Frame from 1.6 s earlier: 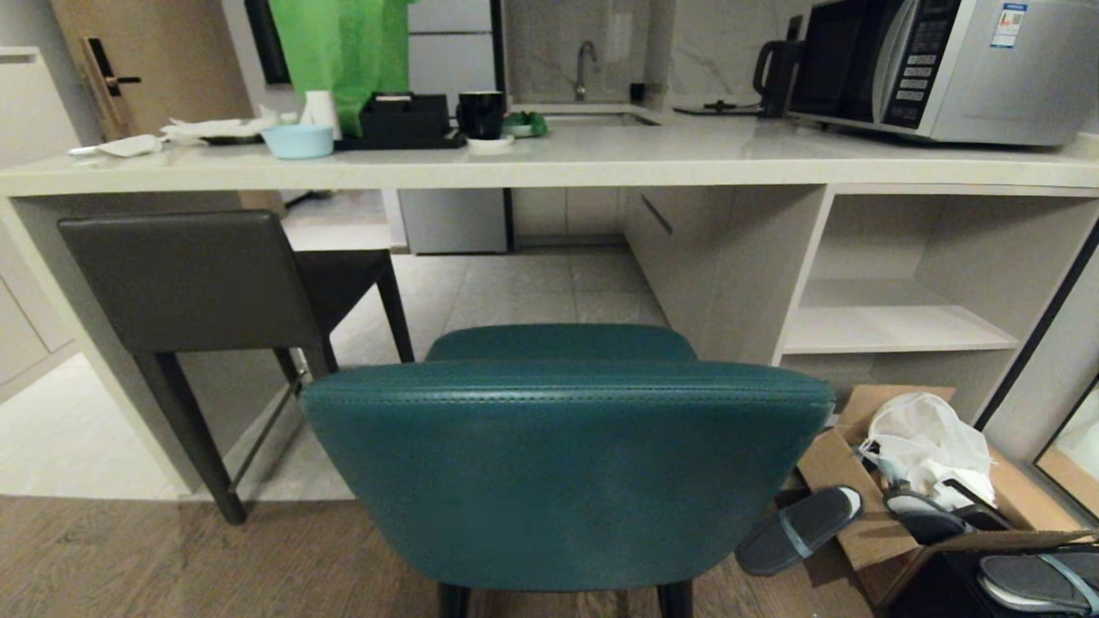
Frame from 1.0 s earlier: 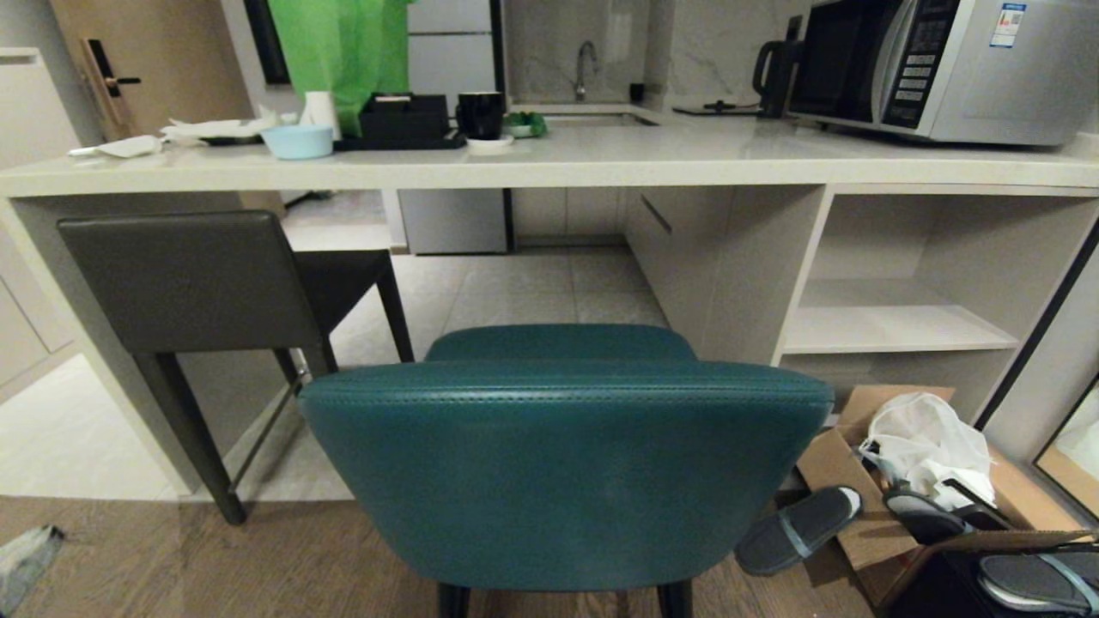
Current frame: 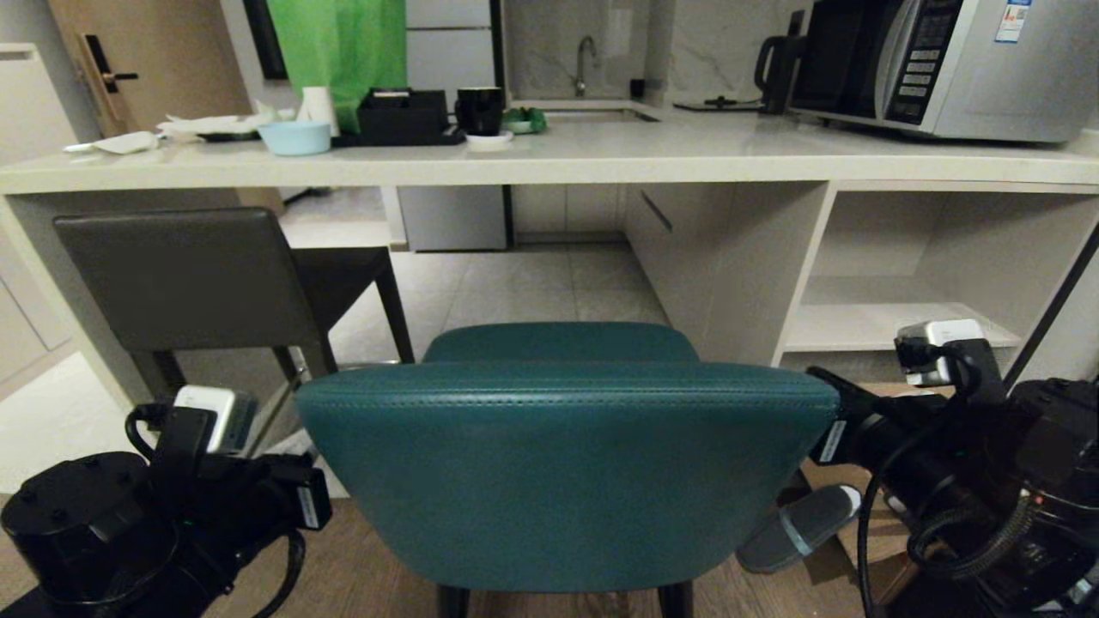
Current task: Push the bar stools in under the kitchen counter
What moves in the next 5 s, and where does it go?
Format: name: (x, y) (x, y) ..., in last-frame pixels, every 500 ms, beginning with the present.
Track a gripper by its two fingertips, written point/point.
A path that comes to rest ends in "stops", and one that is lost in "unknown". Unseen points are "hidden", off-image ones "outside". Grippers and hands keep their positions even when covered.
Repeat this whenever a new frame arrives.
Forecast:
teal bar stool: (565, 481) (547, 470) (536, 456) (536, 439) (558, 421) (548, 411) (532, 403) (531, 393) stops
robot's left gripper: (319, 414)/(322, 415) (340, 426)/(342, 427) (353, 426)/(356, 426) (385, 420)/(388, 420) (399, 373)/(402, 373) (384, 352)/(387, 352) (373, 374)/(376, 374) (379, 355)/(381, 355) stops
robot's right gripper: (808, 348)/(810, 348) (760, 390)/(762, 390) (717, 355)/(719, 354) (709, 335)/(710, 334) (708, 353)/(710, 353) (701, 348)/(702, 347) (684, 321)/(685, 321) (687, 315)/(688, 315) (690, 317)/(691, 317) (681, 306)/(682, 305) (680, 310)/(682, 310)

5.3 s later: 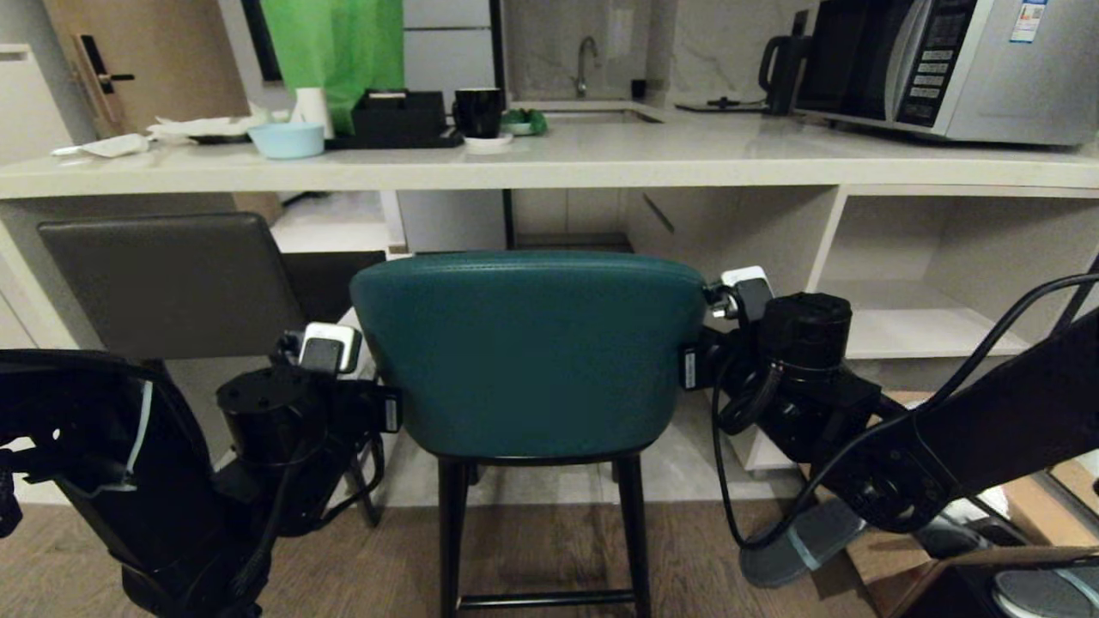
robot's left gripper: (385, 352)/(388, 353) (386, 351)/(388, 352) (386, 342)/(388, 342) (386, 345)/(389, 345) (311, 323)/(314, 323) (241, 317)/(244, 317) outside outside outside outside outside
robot's right gripper: (677, 308)/(679, 307) (676, 309)/(677, 309) (679, 308)/(680, 308) (680, 307)/(681, 307) (752, 291)/(753, 290) (830, 277)/(832, 277) outside outside outside outside outside

